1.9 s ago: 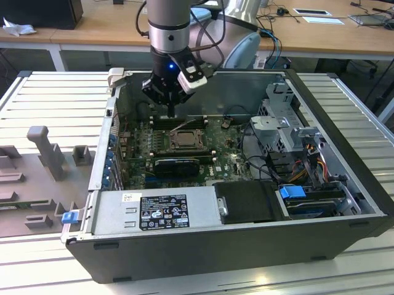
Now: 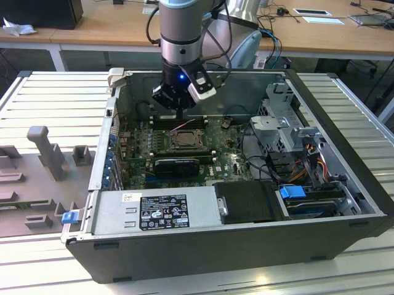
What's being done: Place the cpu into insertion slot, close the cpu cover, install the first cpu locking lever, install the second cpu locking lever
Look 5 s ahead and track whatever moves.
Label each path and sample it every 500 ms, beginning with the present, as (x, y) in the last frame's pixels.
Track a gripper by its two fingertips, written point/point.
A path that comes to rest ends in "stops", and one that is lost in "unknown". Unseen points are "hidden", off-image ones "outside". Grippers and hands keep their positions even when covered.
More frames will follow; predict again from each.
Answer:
gripper: (180, 119)/(179, 119) (180, 120)/(179, 120) (180, 118)/(180, 118) (183, 119)/(182, 119) (183, 121)/(182, 121) (188, 122)/(187, 122) (189, 124)/(189, 124) (190, 125)/(190, 125) stops

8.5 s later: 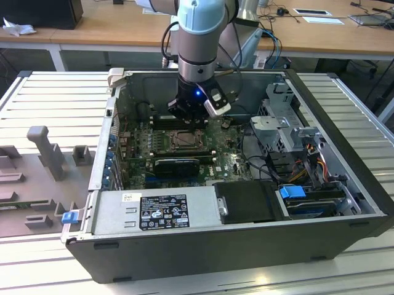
gripper: (192, 129)/(191, 129) (192, 125)/(192, 125) (192, 125)/(192, 125) (192, 125)/(192, 126) (192, 126)/(192, 126) (193, 127)/(192, 127) (193, 127)/(193, 127) (194, 119)/(193, 119) (194, 121)/(193, 121) (194, 128)/(194, 128) (194, 130)/(194, 130)

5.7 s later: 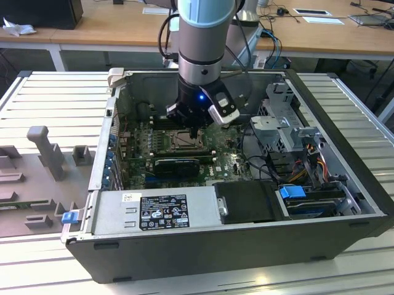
gripper: (194, 136)/(193, 136) (194, 143)/(194, 143) (186, 144)/(186, 144) (177, 146)/(176, 146) (175, 148)/(175, 148) (173, 148)/(173, 148) (171, 150)/(171, 150) (171, 151)/(170, 151) (170, 151)/(170, 151) (170, 150)/(169, 150) (168, 148)/(168, 148)

